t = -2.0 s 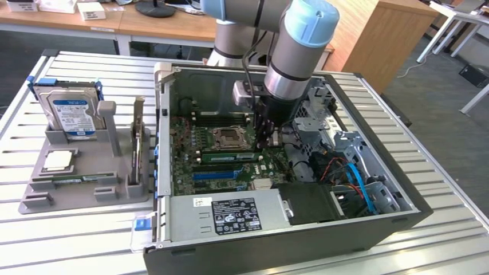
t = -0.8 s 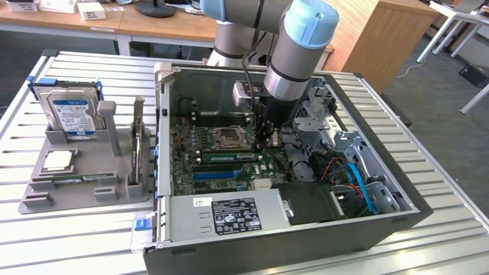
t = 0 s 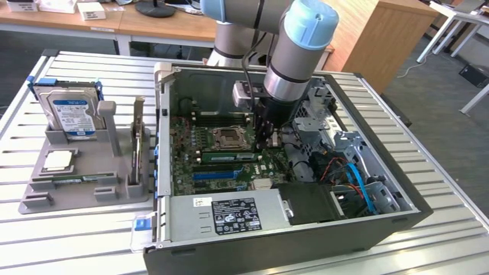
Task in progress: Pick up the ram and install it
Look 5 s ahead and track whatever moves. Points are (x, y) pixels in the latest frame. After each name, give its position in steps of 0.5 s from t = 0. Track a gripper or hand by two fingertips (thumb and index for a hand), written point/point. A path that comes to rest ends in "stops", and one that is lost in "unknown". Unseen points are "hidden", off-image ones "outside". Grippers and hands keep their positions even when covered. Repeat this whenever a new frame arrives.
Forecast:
black gripper: (255, 153)/(258, 153) (255, 153)/(258, 153) (255, 153)/(258, 153) (255, 152)/(257, 152) (255, 152)/(257, 152) (255, 151)/(257, 151) (255, 150)/(257, 150) (253, 149)/(256, 149) (249, 148)/(251, 148) (243, 148)/(245, 148) (238, 148)/(240, 148)

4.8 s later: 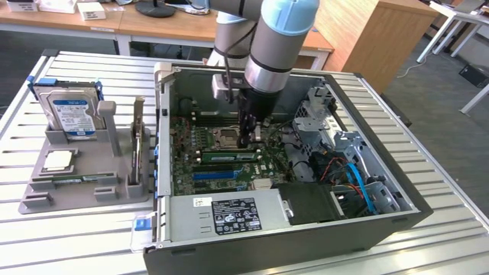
black gripper: (240, 148)/(242, 148) (234, 148)/(236, 148) (229, 148)/(231, 148) (225, 148)/(227, 148) (222, 148)/(225, 148) stops

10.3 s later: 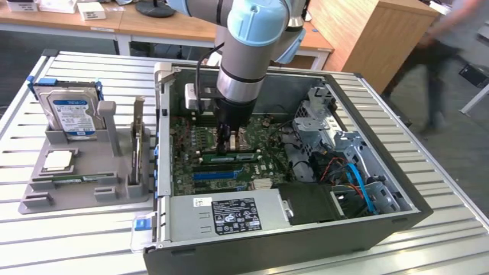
black gripper: (220, 155)/(222, 155) (220, 155)/(222, 155) (220, 154)/(222, 154) (221, 151)/(223, 151) (221, 149)/(223, 149) (222, 147)/(224, 147) (224, 147)/(227, 147) (227, 147)/(229, 147) (229, 147)/(231, 147) (234, 147)/(236, 147) (237, 147)/(239, 147)
bystander's hand: (423, 46)/(418, 47) outside outside outside outside outside outside outside (454, 86)/(455, 92) (459, 86)/(460, 91) (465, 85)/(466, 90)

